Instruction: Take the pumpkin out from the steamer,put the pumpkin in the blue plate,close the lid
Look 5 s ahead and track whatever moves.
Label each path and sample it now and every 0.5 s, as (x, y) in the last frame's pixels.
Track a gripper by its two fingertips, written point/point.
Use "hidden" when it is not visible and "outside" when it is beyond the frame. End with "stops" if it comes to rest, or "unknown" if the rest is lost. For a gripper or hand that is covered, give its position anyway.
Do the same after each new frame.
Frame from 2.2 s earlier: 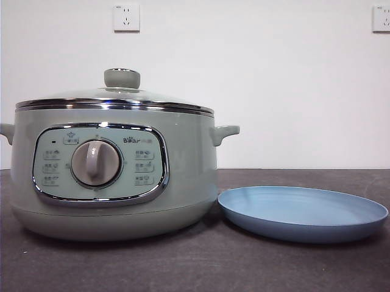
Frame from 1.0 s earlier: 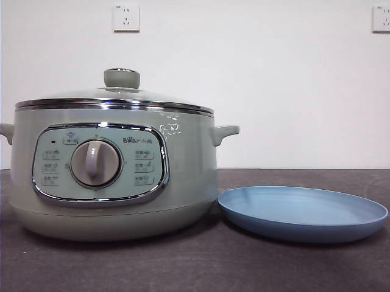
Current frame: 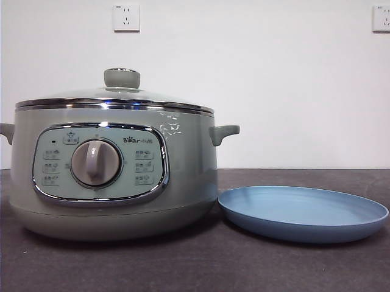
glass steamer lid: (115, 97) (115, 97) (115, 97) (115, 97) (114, 94) (90, 48) (66, 1) hidden hidden hidden hidden
left gripper: outside outside (97, 64)/(137, 46) (108, 88)/(144, 81) (110, 84)/(138, 80) outside outside outside outside outside outside
right gripper: outside outside outside outside outside outside (262, 0)/(289, 18) (150, 29)/(198, 55) (90, 114)/(149, 123) (113, 126)/(167, 127) (204, 76)/(259, 69)

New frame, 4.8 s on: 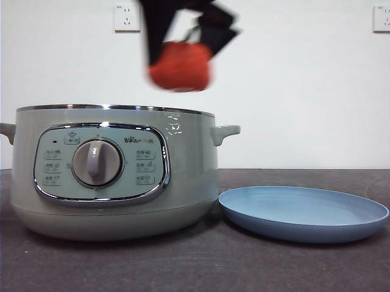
glass steamer lid: hidden hidden hidden hidden (52, 1) (96, 55) (116, 88) (116, 98) stops
orange pumpkin: (180, 65) (302, 82) (312, 158) (308, 196) (311, 198) stops
left gripper: outside outside outside outside outside (94, 37)/(122, 34) (114, 78)/(142, 74) (112, 86)/(139, 83) (84, 44)/(126, 26) outside outside
right gripper: (152, 66)/(203, 63) (269, 88)/(329, 76) (278, 162)/(337, 152) (272, 190)/(332, 182) (269, 149)/(331, 151) (304, 27)/(368, 39) (321, 20)/(387, 29) (321, 21)/(388, 29) (324, 12)/(389, 18) outside (382, 5)/(389, 9)

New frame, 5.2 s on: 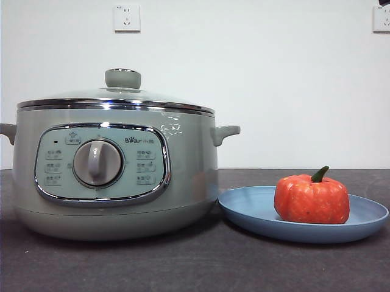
right gripper: (382, 5)/(389, 9) (383, 11)/(389, 15) (385, 17)/(389, 21) outside outside outside outside outside outside outside outside

